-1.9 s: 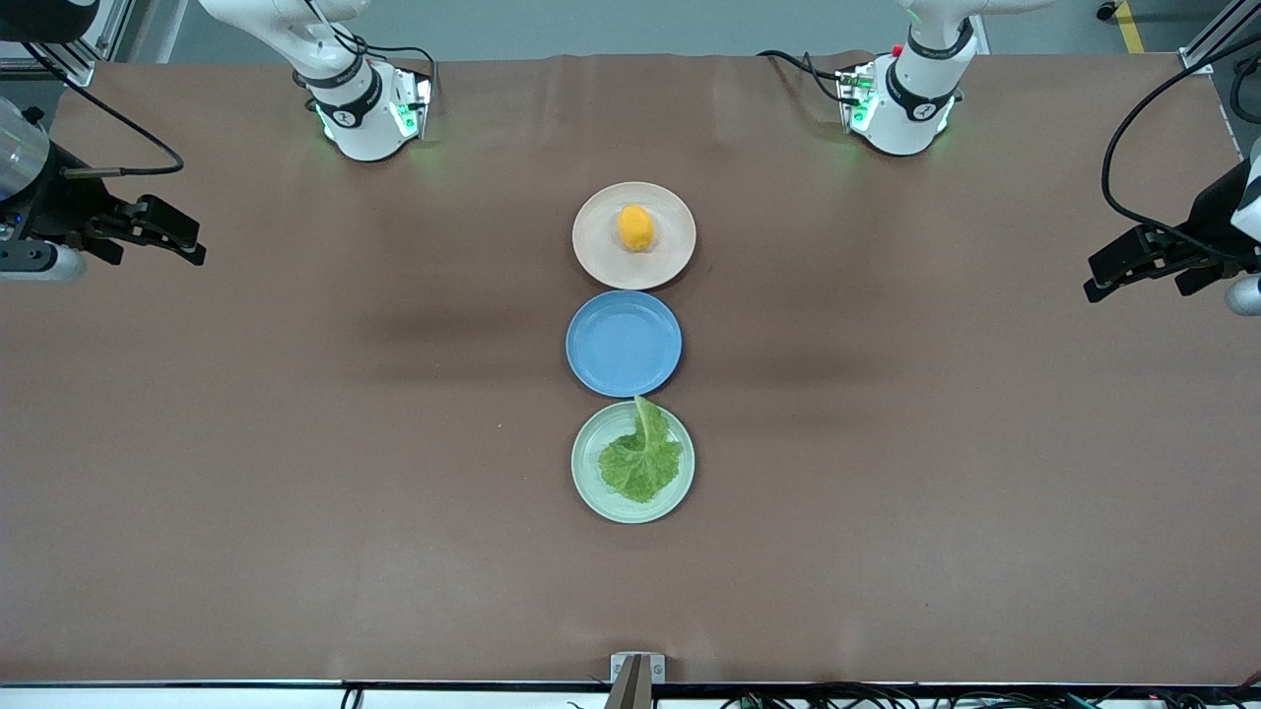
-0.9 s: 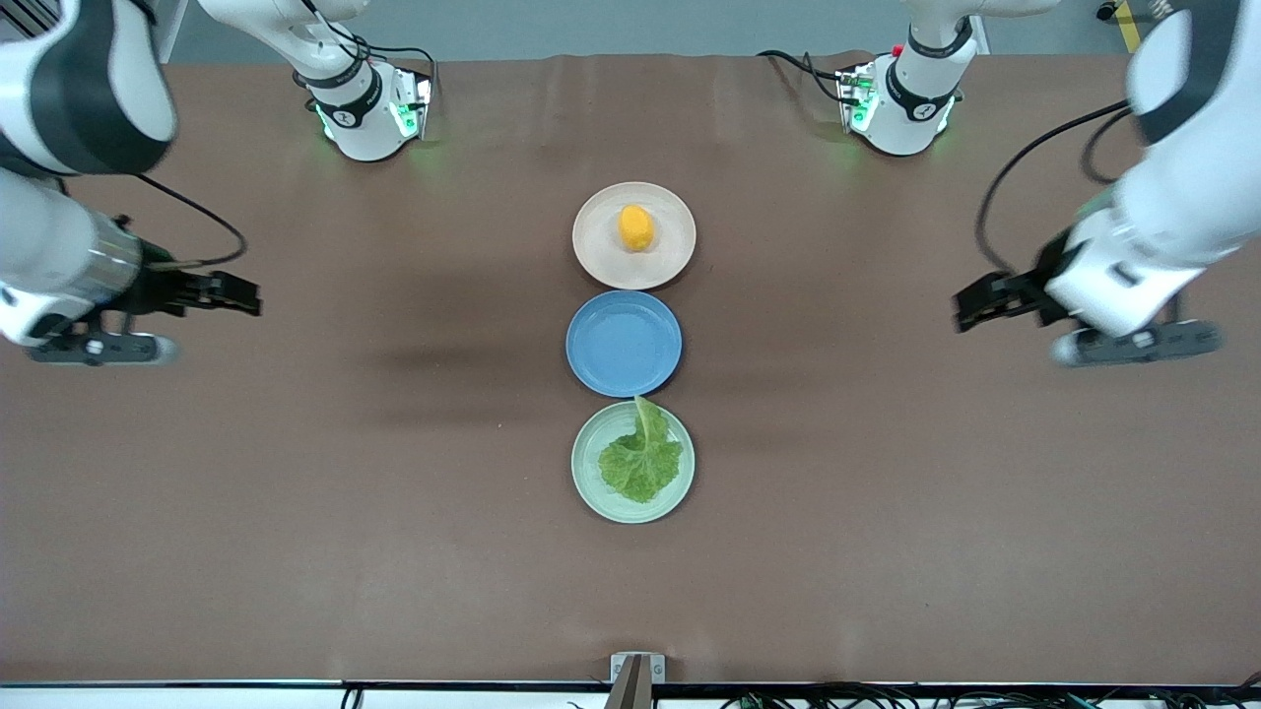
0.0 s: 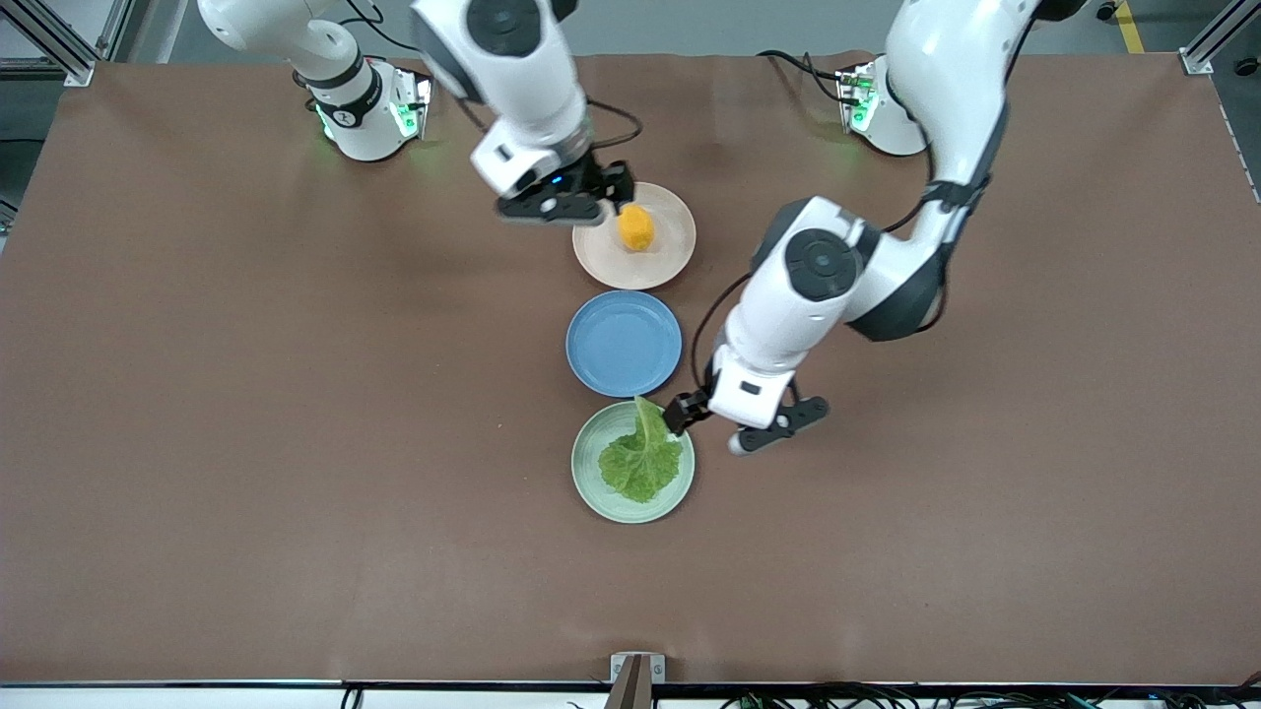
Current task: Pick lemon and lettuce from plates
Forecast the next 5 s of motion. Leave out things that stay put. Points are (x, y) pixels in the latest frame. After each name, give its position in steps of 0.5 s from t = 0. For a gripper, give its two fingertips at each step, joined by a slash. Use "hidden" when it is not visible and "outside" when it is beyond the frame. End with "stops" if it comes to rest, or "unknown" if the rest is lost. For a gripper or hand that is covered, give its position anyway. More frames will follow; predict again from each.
yellow lemon: (634, 228) (634, 228) hidden (634, 228) (634, 228) (635, 229) (636, 230) (609, 272) (498, 343) (387, 387) (347, 403)
robot's left gripper: (674, 433)/(726, 409) (636, 438)/(682, 413) (626, 440)/(669, 416) (628, 440)/(670, 416) (626, 442)/(669, 419) (620, 452)/(663, 429) (622, 456)/(664, 433) (627, 456)/(667, 434) (632, 455)/(658, 440) (640, 452)/(650, 446) (644, 449)/(645, 449)
robot's right gripper: (557, 208)/(617, 209) (597, 199)/(650, 201) (602, 238)/(649, 241) (613, 237)/(659, 241) (611, 237)/(657, 241) (614, 230)/(659, 235) (621, 230)/(654, 235) (590, 271)/(626, 274) (476, 343)/(516, 345) (353, 389)/(393, 392) (328, 393)/(365, 395)

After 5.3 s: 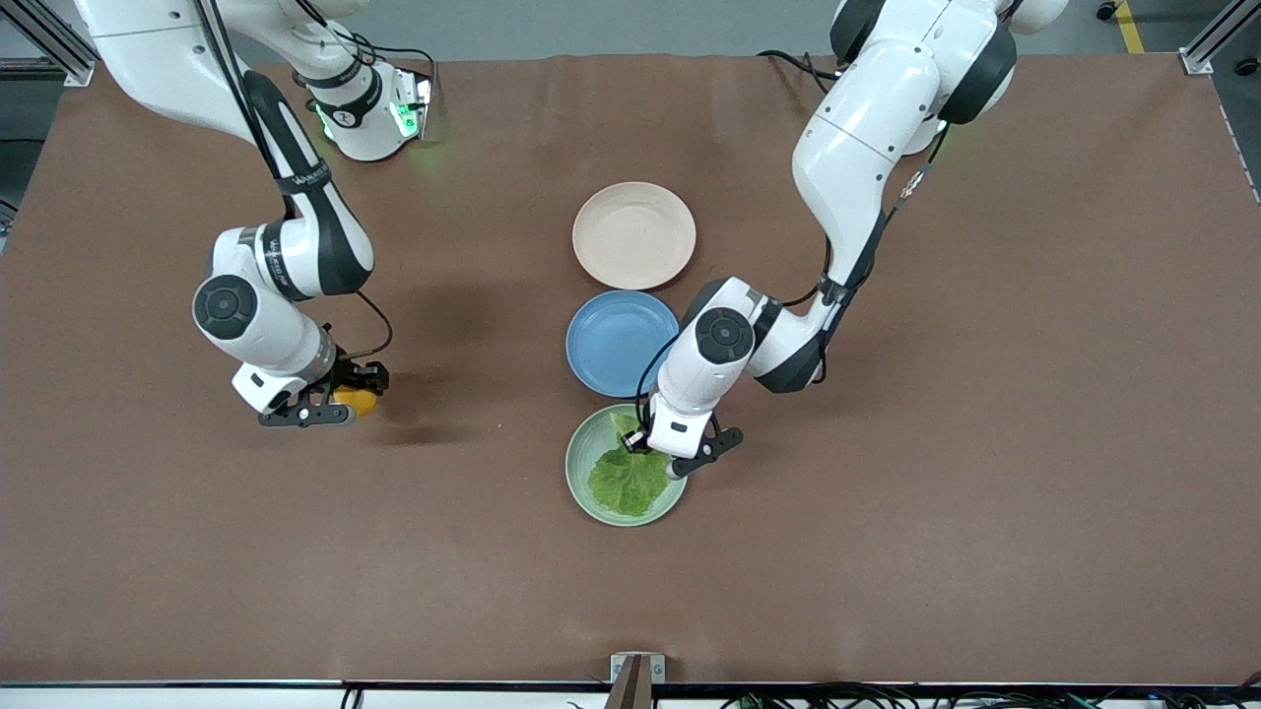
yellow lemon: (355, 400) (353, 388) (359, 370) stops
green lettuce leaf: (628, 473) (628, 473) (670, 447) (798, 409) (884, 381) (906, 369) (915, 369) stops
robot's left gripper: (643, 451)/(644, 451) (639, 451)/(640, 450) (673, 437)/(674, 437) (812, 393)/(813, 393) (895, 366)/(896, 366) (918, 346)/(919, 345) (919, 345)/(934, 343) (938, 341)/(991, 333) (992, 320)/(1055, 312) (1059, 295)/(1134, 288) (1066, 290)/(1144, 285)
robot's right gripper: (339, 392)/(376, 390) (337, 380)/(372, 376) (342, 365)/(376, 359) (330, 370)/(379, 361) (287, 377)/(343, 367) (205, 367)/(271, 360) (152, 366)/(225, 359) (145, 360)/(218, 353) (143, 337)/(216, 330) (130, 294)/(204, 287) (115, 261)/(191, 255)

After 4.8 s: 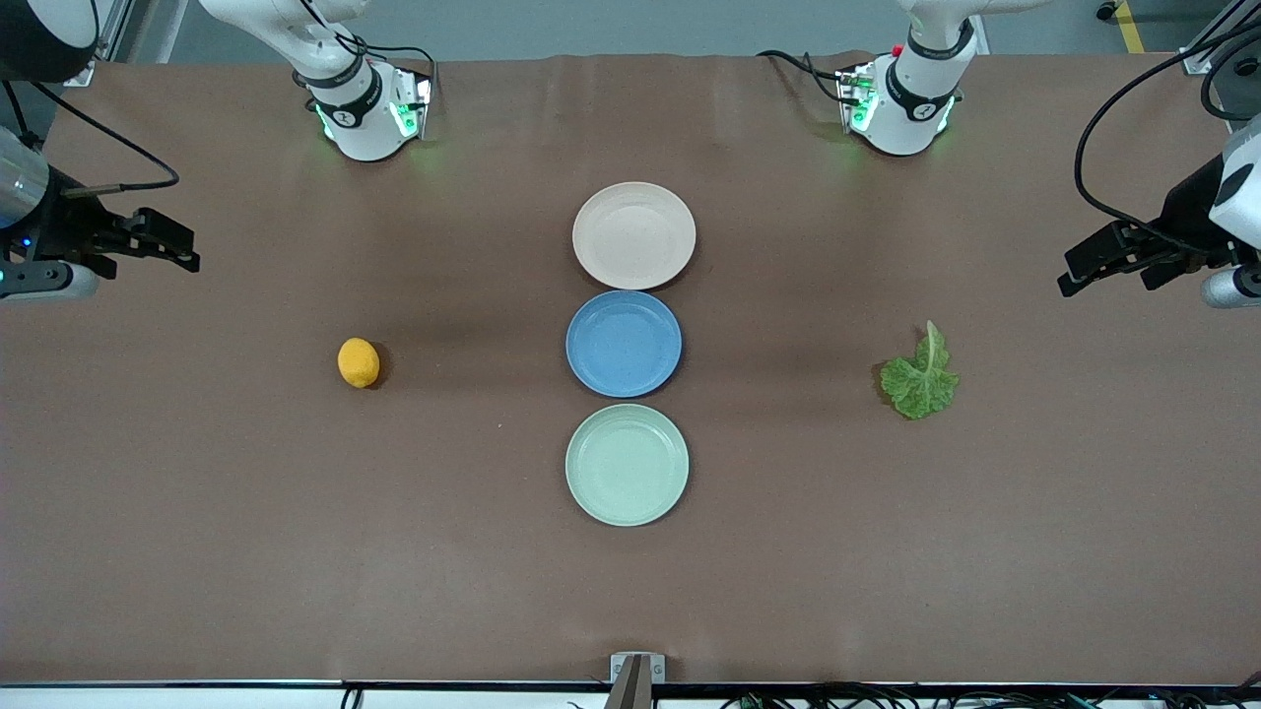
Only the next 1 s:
robot's left gripper: (1064, 291)/(1141, 284) (1080, 280)/(1161, 278) (1084, 279)/(1165, 277)
robot's right gripper: (120, 272)/(195, 266) (104, 251)/(180, 246) (103, 254)/(180, 249)

